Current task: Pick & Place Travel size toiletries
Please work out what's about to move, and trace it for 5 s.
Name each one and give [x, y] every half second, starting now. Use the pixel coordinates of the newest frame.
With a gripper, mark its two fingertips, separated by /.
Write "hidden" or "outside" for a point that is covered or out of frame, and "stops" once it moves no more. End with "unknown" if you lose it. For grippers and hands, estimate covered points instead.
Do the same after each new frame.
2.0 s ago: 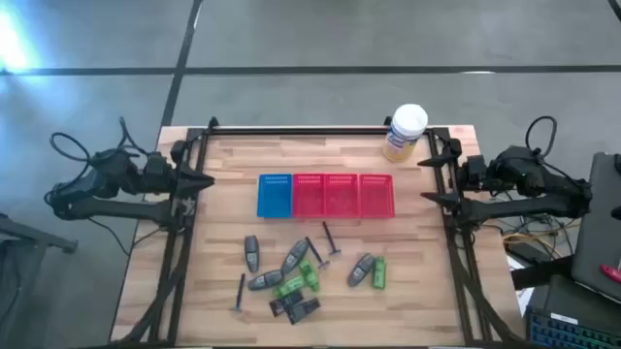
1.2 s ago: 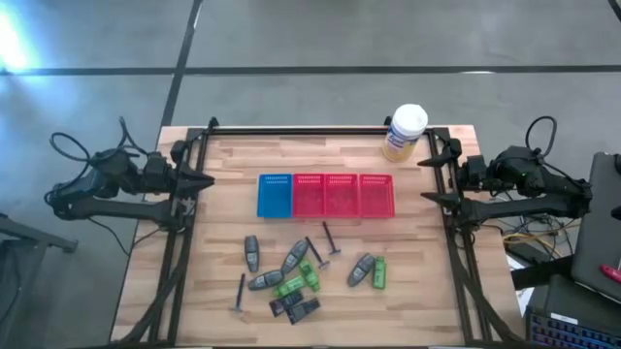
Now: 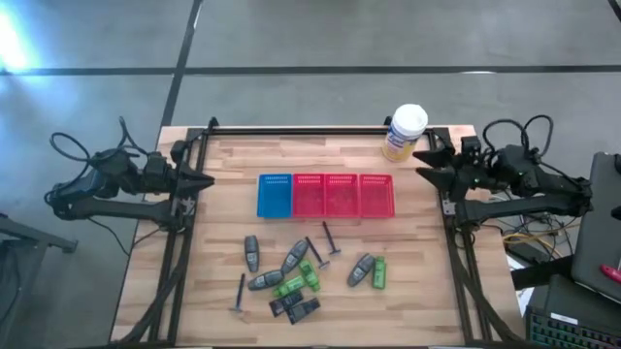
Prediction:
green bottle: [379, 272] [379, 272] [379, 272] [379, 272] [383, 272] [387, 255] [383, 214] [382, 197] stops
robot's right gripper: [413, 168]/[410, 154] [375, 162]/[373, 157] [369, 245]/[389, 243] [376, 275]/[398, 273] [376, 277]/[396, 275] [378, 273]/[383, 272] [376, 201]/[382, 201] [373, 198]/[383, 198] [363, 222]/[372, 210] [371, 272]/[362, 254] [369, 278]/[356, 261]

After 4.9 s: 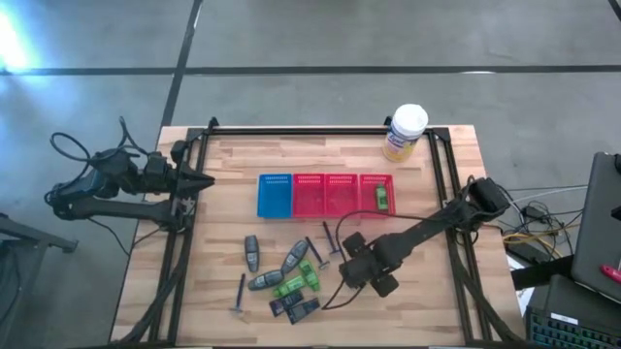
robot's left gripper: [223, 180]/[222, 183] [223, 180]/[222, 183] [223, 180]/[222, 183] [223, 180]/[222, 183] [222, 179]/[222, 182] [222, 178]/[221, 181] [223, 178]/[222, 181] [232, 174]/[231, 177] [249, 207]/[250, 208] [241, 220]/[254, 224] [248, 246]/[266, 249]
robot's right gripper: [369, 278]/[356, 260] [367, 270]/[360, 260] [342, 224]/[347, 214] [331, 202]/[341, 200] [332, 196]/[342, 195] [330, 196]/[340, 196] [336, 201]/[350, 202] [329, 198]/[348, 195] [350, 197]/[368, 190] [370, 198]/[387, 188] [374, 209]/[390, 199]

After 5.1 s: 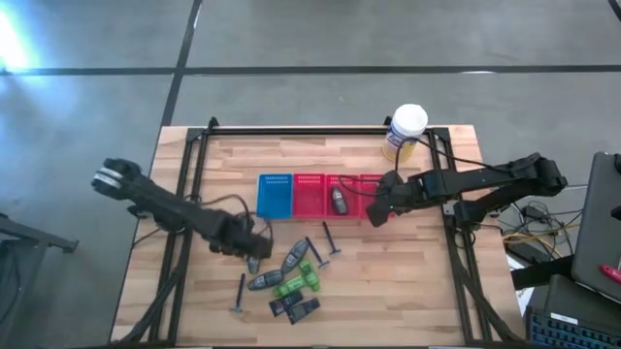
gray oval bottle: [251, 253] [251, 253] [260, 246] [278, 235] [293, 229] [299, 226] [301, 224] [332, 205] hidden hidden hidden
robot's left gripper: [247, 253]/[266, 255] [246, 264]/[265, 266] [252, 259]/[261, 262] [272, 237]/[278, 246] [291, 224]/[295, 234] [295, 221]/[298, 232] [294, 218]/[298, 231] [277, 222]/[285, 238] [267, 240]/[273, 256] [246, 267]/[251, 283] [234, 285]/[248, 292]
robot's right gripper: [372, 209]/[388, 200] [369, 208]/[386, 197] [363, 217]/[378, 206] [337, 223]/[349, 216] [308, 230]/[319, 223] [303, 227]/[313, 221] [306, 225]/[312, 221] [342, 188]/[351, 183] [345, 190]/[358, 183] [343, 196]/[360, 184] [343, 195]/[360, 184]

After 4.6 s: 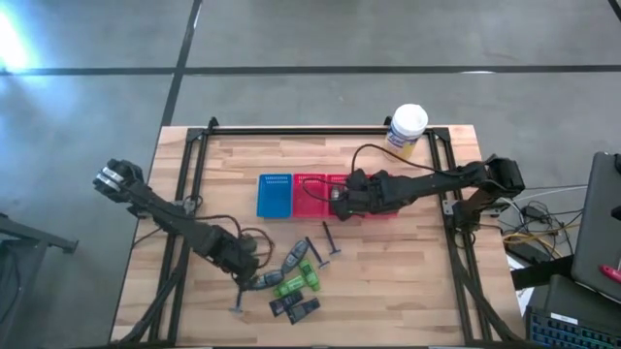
disposable razor: [240, 294] [237, 293] [234, 292] [242, 261] [266, 203] [278, 198] stops
gray oval bottle: [266, 280] [266, 280] [266, 280] [266, 280] [266, 280] [266, 280] [266, 280] [266, 280] [269, 270] [272, 260] [284, 240]
robot's left gripper: [239, 267]/[249, 280] [233, 285]/[247, 292] [236, 289]/[241, 291] [252, 254]/[253, 254] [273, 183]/[274, 183] [280, 192]/[282, 192] [276, 189]/[285, 190] [274, 243]/[274, 256] [272, 270]/[273, 294] [272, 273]/[274, 287] [285, 227]/[290, 238]

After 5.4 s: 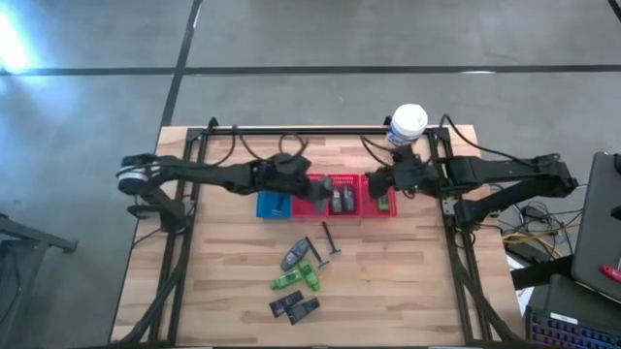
gray oval bottle: [323, 194] [336, 183] [336, 193] [336, 197] [336, 198] [337, 199] [346, 198] [351, 197] stops
robot's left gripper: [328, 188]/[333, 192] [340, 177]/[343, 184] [343, 183]/[342, 191] [343, 189]/[342, 197] [344, 190]/[343, 199] [338, 200]/[339, 211] [311, 209]/[316, 226] [293, 208]/[299, 228] [287, 216]/[294, 235] [284, 219]/[290, 238] [284, 234]/[293, 252]
robot's right gripper: [365, 176]/[377, 171] [354, 194]/[363, 188] [345, 191]/[349, 184] [332, 195]/[337, 186] [334, 191]/[337, 185] [336, 186]/[340, 181] [359, 194]/[367, 191] [345, 194]/[356, 191] [344, 187]/[359, 182] [341, 186]/[359, 179] [360, 228]/[376, 215]

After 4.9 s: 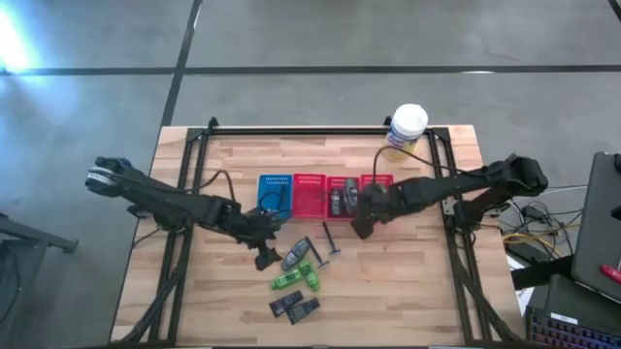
gray oval bottle: [295, 254] [295, 254] [297, 257] [304, 248] [314, 236] [321, 223] [326, 208] [329, 200] [329, 200] [330, 199] [333, 196]
robot's left gripper: [277, 238]/[283, 258] [290, 243]/[302, 261] [290, 249]/[302, 266] [298, 245]/[303, 256] [315, 225]/[319, 238] [316, 216]/[321, 228] [330, 206]/[336, 215] [331, 197]/[338, 204] [331, 195]/[338, 203] [318, 194]/[332, 209] [283, 183]/[294, 202]
robot's right gripper: [357, 223]/[373, 210] [362, 234]/[378, 222] [363, 235]/[378, 222] [347, 239]/[360, 226] [333, 228]/[344, 220] [329, 217]/[340, 209] [330, 202]/[342, 196] [326, 196]/[338, 192] [329, 194]/[336, 192] [338, 188]/[346, 187] [333, 193]/[342, 192]

